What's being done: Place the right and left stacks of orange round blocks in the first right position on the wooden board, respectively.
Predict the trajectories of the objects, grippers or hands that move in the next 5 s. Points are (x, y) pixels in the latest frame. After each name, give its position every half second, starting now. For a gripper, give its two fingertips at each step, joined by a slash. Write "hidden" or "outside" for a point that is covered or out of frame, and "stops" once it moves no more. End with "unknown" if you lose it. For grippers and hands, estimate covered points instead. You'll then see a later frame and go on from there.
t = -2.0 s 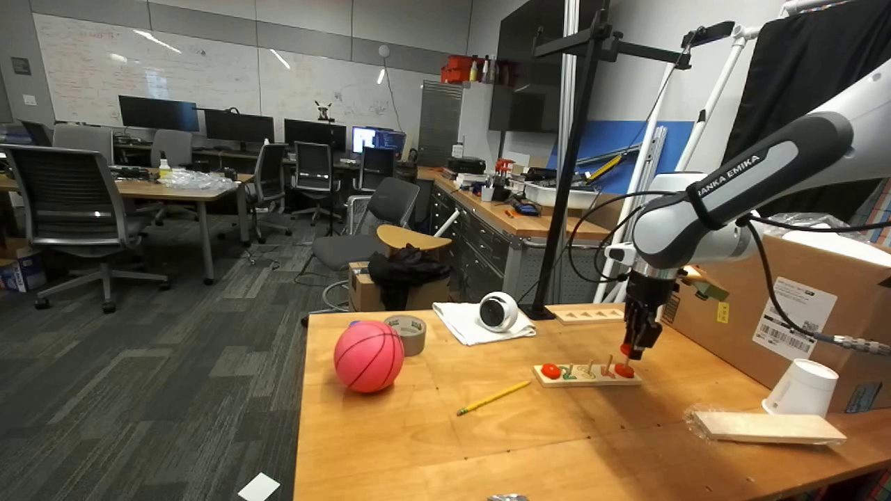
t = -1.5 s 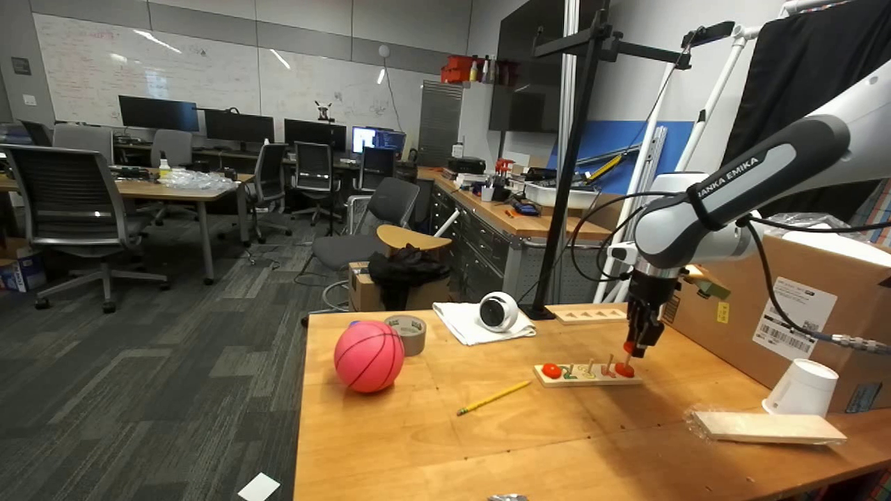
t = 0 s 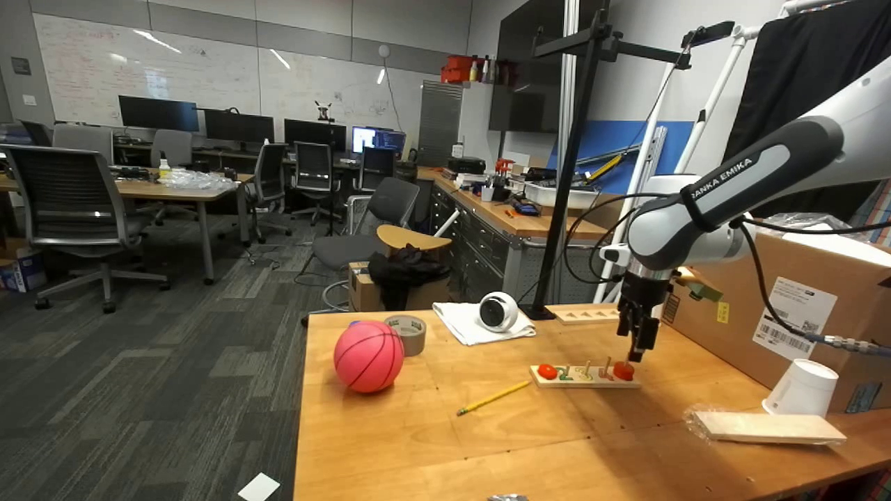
gripper: (623, 336)/(635, 360) (597, 331)/(610, 356) (569, 342)/(582, 369) (550, 347)/(561, 374) (542, 350)/(552, 376) (545, 352)/(554, 377) (545, 354)/(553, 378) (548, 356)/(556, 380) (548, 365)/(553, 380) stops

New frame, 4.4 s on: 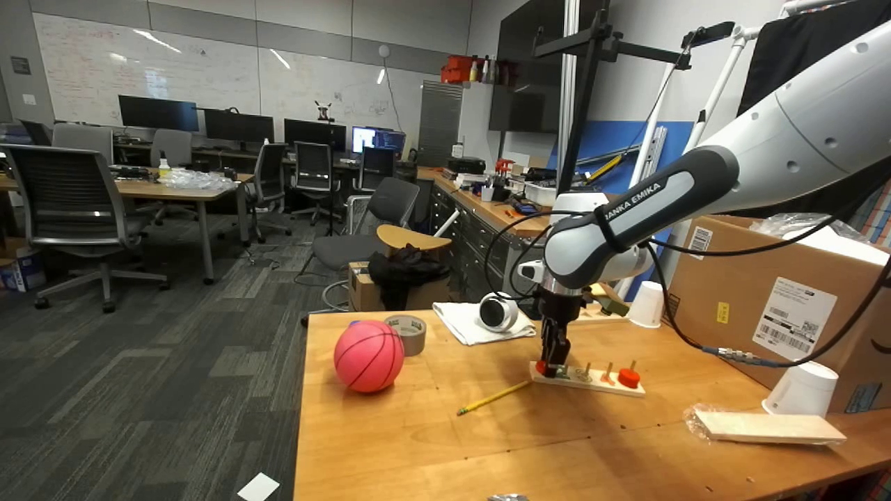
orange round block: (546, 367) (546, 367) (560, 354) (578, 338) (600, 330) (628, 333) (644, 340) (644, 350) (639, 356) stops
gripper: (547, 365)/(550, 376) (547, 365)/(550, 376) (548, 352)/(552, 363) (570, 332)/(574, 343) (606, 325)/(609, 336) (635, 330)/(638, 341) (649, 336)/(652, 348) (648, 349)/(652, 360) (642, 352)/(646, 364) stops

